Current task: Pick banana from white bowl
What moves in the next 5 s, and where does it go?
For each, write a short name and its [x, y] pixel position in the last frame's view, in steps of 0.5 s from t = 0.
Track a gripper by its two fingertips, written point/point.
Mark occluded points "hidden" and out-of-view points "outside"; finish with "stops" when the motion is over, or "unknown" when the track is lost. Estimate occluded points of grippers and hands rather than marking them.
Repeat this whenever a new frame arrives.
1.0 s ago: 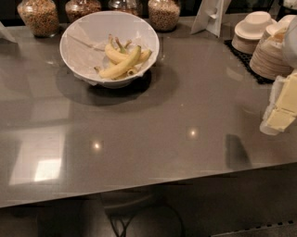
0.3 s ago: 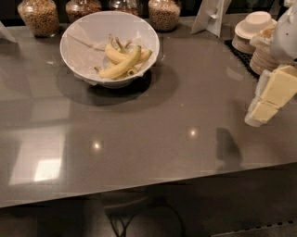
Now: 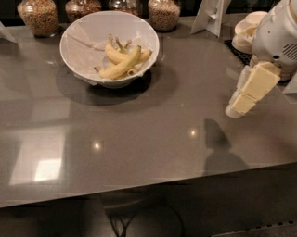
robot gripper: [232, 114]/[235, 42] [207, 103]/[211, 38] [176, 90]/[178, 29] [148, 83]/[145, 19] [133, 79]/[127, 14] [132, 75]/[118, 13] [128, 67]/[115, 24] [124, 62]/[114, 37] [122, 66]/[111, 42] [119, 71]/[108, 48] [119, 73]/[108, 53]

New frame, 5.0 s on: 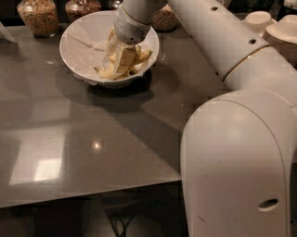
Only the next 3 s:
yellow banana: [121, 67] [121, 67] [121, 67] [122, 67] [123, 65] [124, 59] [128, 50]
robot gripper: [119, 73]/[108, 53] [119, 76]/[108, 63] [122, 78]/[114, 62] [124, 76]/[117, 62] [125, 72]/[118, 59] [125, 67]/[119, 53] [128, 59]/[123, 45]

